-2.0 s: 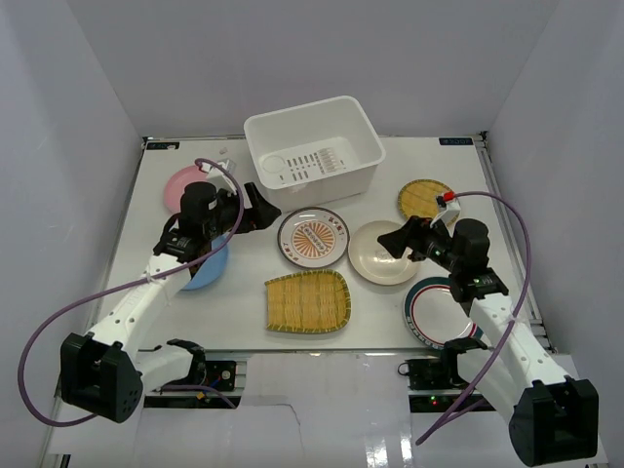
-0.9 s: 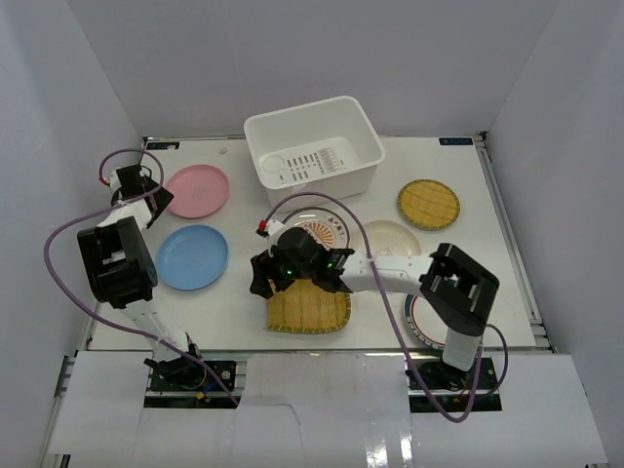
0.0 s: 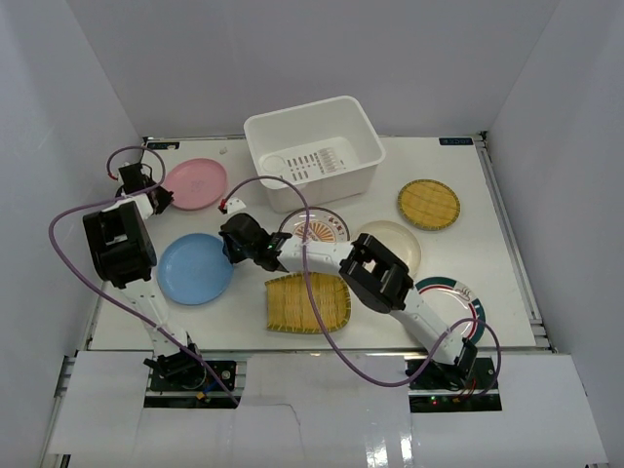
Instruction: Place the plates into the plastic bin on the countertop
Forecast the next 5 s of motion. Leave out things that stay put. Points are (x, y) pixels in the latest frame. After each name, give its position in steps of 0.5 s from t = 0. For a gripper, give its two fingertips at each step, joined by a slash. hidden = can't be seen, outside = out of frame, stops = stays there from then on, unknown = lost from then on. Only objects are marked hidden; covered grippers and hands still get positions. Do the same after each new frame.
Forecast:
blue plate: (195, 269) (232, 193) (290, 138) (294, 162) (294, 168) hidden hidden hidden hidden hidden hidden
pink plate: (195, 183) (196, 199) (197, 159) (265, 123) (299, 129) (296, 163) stops
orange sunburst plate: (313, 237) (313, 237) (313, 237) (313, 237) (313, 237) (313, 237) (313, 237) (312, 236) (308, 234) (304, 187) (301, 123)
shield-shaped woven bamboo plate: (307, 302) (307, 302) (307, 302) (307, 302) (307, 302) (307, 302) (307, 302) (308, 305) (310, 315) stops
robot's left gripper: (169, 200)/(169, 200) (174, 214)/(174, 214) (172, 181)/(172, 181) (238, 130)/(238, 130) (266, 133)/(266, 133) (264, 138)/(281, 131) (249, 151)/(271, 145) (247, 276)/(268, 270) (251, 319)/(271, 309) (255, 315)/(273, 303) (261, 323)/(281, 313)
robot's right gripper: (226, 251)/(226, 251) (270, 172)/(270, 172) (323, 128)/(323, 128) (313, 134)/(335, 130) (400, 149)/(401, 149) (367, 223)/(376, 223) (342, 221)/(354, 219) (331, 225)/(336, 224) (336, 227)/(336, 227) (339, 191)/(339, 191) (335, 114)/(335, 114)

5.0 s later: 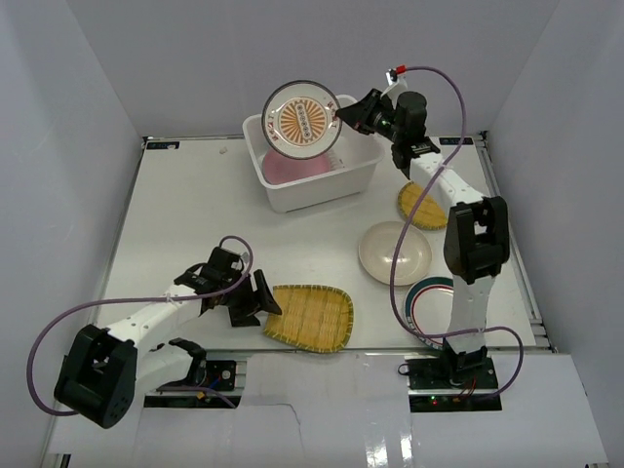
orange sunburst plate: (301, 119) (302, 161) (300, 167) (300, 167) (300, 167) (300, 167) (300, 167) (300, 167) (300, 167) hidden (297, 166)
round woven bamboo plate: (429, 205) (429, 205) (429, 205) (429, 205) (429, 205) (427, 201) (443, 167) (358, 118) (308, 142) hidden (300, 164)
shield-shaped woven bamboo plate: (310, 318) (310, 318) (313, 316) (318, 290) (318, 290) (318, 291) (318, 291) (315, 291) (315, 248) (312, 176) (303, 132)
robot's left gripper: (260, 323)/(281, 312) (270, 320)/(282, 314) (277, 319)/(282, 316) (296, 207)/(296, 207) (281, 240)/(290, 236) (271, 320)/(291, 308) (283, 301)/(296, 294) (289, 294)/(289, 294) (286, 258)/(286, 258) (286, 178)/(286, 178) (282, 136)/(282, 136)
robot's right gripper: (336, 113)/(336, 113) (326, 129)/(343, 136) (408, 191)/(424, 202) (446, 223)/(454, 238) (442, 220)/(449, 235) (441, 222)/(441, 222) (459, 189)/(459, 189) (376, 118)/(376, 118) (317, 149)/(321, 150) (351, 110)/(365, 116) (424, 189)/(424, 189)

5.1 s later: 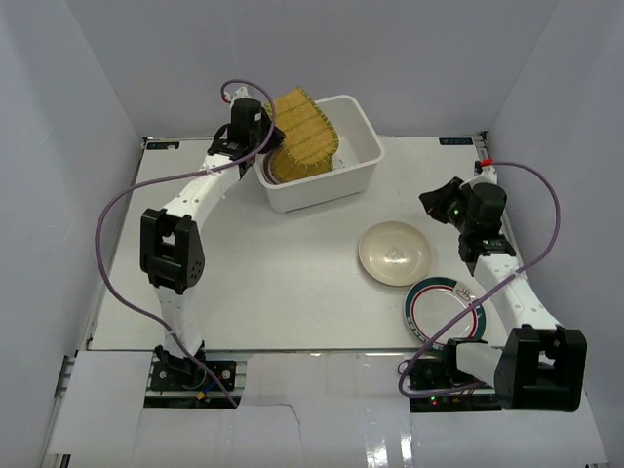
shield-shaped woven bamboo plate: (302, 128) (316, 153) (334, 153) (334, 153) (334, 153) (334, 153) hidden hidden (334, 153) (334, 153) hidden
cream plate: (395, 254) (395, 254) (395, 254) (402, 223) (418, 167) (383, 148) (337, 131) (319, 133) (309, 149) (304, 153) (304, 153)
green and red rimmed plate: (445, 313) (445, 313) (445, 313) (445, 313) (446, 313) (438, 318) (393, 324) (359, 311) (332, 284) (324, 229) (322, 147)
robot's left gripper: (283, 135)/(283, 135) (273, 131)/(298, 119) (325, 259)/(347, 260) (356, 319)/(378, 323) (394, 305)/(417, 310) (425, 300)/(425, 300) (365, 305)/(365, 305) (327, 300)/(327, 300) (295, 278)/(295, 278) (289, 230)/(289, 230) (288, 148)/(288, 148)
robot's right gripper: (422, 195)/(422, 195) (420, 234)/(429, 238) (424, 250)/(437, 257) (434, 236)/(434, 236) (458, 179)/(458, 179) (416, 161)/(416, 161) (373, 130)/(373, 130) (347, 119)/(347, 119) (336, 145)/(341, 145) (334, 123)/(361, 125) (393, 154)/(393, 154)

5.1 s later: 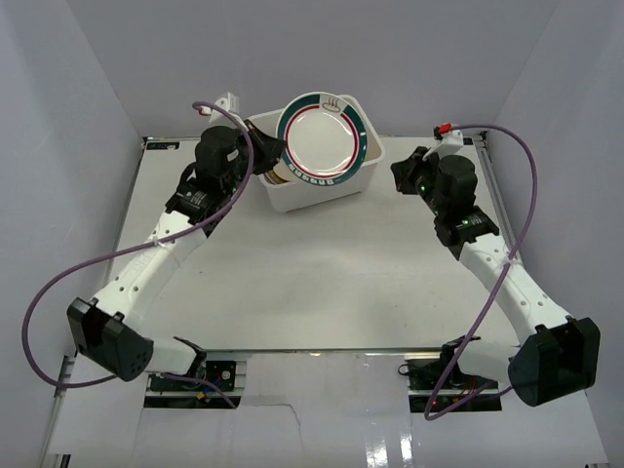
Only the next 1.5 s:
green and red rimmed plate: (322, 138) (306, 137) (310, 150) (305, 153)
robot's left gripper: (284, 142)/(284, 142) (275, 134)/(275, 134) (271, 146)/(295, 134) (242, 181)/(267, 181)
robot's right gripper: (393, 164)/(393, 164) (402, 197)/(402, 197) (402, 204)/(406, 204) (403, 207)/(432, 208)

